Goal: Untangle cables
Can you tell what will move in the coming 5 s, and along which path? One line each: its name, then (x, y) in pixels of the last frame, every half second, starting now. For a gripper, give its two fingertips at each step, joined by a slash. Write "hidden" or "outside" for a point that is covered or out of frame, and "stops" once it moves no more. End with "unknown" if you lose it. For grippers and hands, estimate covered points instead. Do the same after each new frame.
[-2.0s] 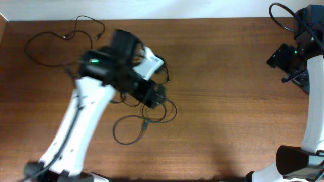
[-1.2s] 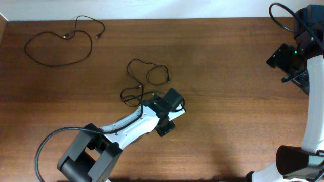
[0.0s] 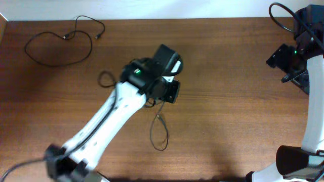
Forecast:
thick black cable: (160, 120) (165, 121) (165, 121) (164, 100) (160, 48) (115, 33) (95, 48) (83, 65) (48, 74) (40, 79) (41, 84)
robot's left gripper: (169, 91)/(169, 91) (163, 104)/(177, 110) (163, 114)/(175, 125) (167, 113)/(167, 113) (166, 29)/(166, 29) outside (79, 18)/(79, 18) (71, 35)/(71, 35) (15, 65)/(15, 65) (1, 88)/(14, 66) (1, 91)/(17, 72)

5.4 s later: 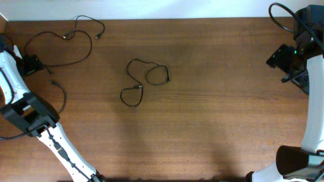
thick black cable: (42, 87) (43, 88) (44, 88) (43, 96) (44, 103) (52, 105) (52, 105) (50, 105) (49, 105) (51, 104) (51, 98)
robot's left gripper: (21, 80)/(42, 68) (32, 66)/(32, 66) (39, 63)/(39, 63) (23, 103)/(33, 97) (7, 85)/(22, 69) (34, 94)/(46, 82) (27, 89)/(40, 74) (18, 132)/(35, 111) (40, 137)/(52, 115) (47, 127)/(59, 109) (47, 115)/(50, 109)

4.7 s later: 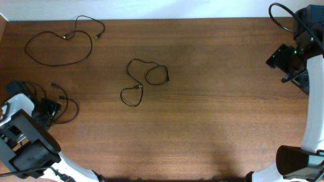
thick black cable: (52, 103) (51, 95) (51, 95) (49, 95) (35, 97) (32, 97) (31, 97) (31, 97) (31, 96) (34, 91) (36, 87)
robot's left gripper: (51, 126)/(59, 111) (38, 114)/(41, 107) (21, 90)/(32, 81) (26, 88)/(32, 84) outside/(0, 79) (15, 117)/(32, 99) (30, 129)/(40, 115) (30, 121)/(36, 109) (31, 121)/(37, 110) (37, 111)/(43, 100) (29, 105)/(39, 90)

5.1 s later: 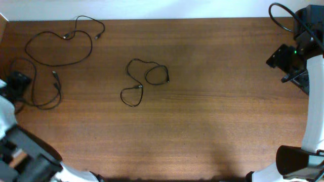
thin black cable: (143, 80) (143, 80) (143, 80) (143, 81) (145, 84) (146, 85) (150, 94) (154, 104) (158, 115) stops
robot's left gripper: (15, 99)/(28, 79) (117, 51)/(137, 48) (156, 70)/(174, 79) (158, 74)/(166, 83) (164, 80)/(164, 80) (166, 58)/(166, 58) (151, 70)/(151, 70) (138, 87)/(165, 92) (144, 65)/(171, 72) (139, 41)/(167, 44) (142, 57)/(167, 61)

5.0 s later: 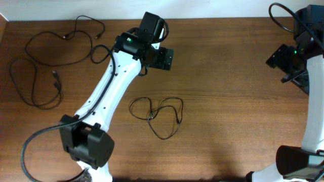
thin black cable: (158, 115) (158, 115) (158, 115) (158, 115) (158, 109) (158, 94) (119, 78) hidden hidden hidden hidden
robot's left gripper: (142, 57)/(167, 61) (148, 77)/(171, 81) (130, 89)/(157, 92) (143, 115)/(156, 116) (144, 118)/(153, 119) (149, 114)/(149, 114) (137, 75)/(137, 75) (26, 87)/(26, 87) outside outside (5, 120)/(21, 101)

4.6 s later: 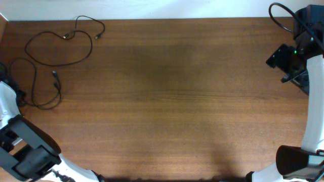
thin black cable: hidden hidden hidden (36, 138) (35, 139) (33, 141) (30, 143) (32, 141) (33, 139) (30, 144) (33, 143)
robot's left gripper: (7, 110)/(7, 110) (10, 121)/(26, 103) (13, 109)/(14, 108) (42, 123)/(42, 123) (32, 139)/(45, 123) (18, 130)/(34, 112) (31, 136)/(44, 121) (38, 116)/(38, 116) (34, 108)/(34, 108) (14, 117)/(32, 97) outside

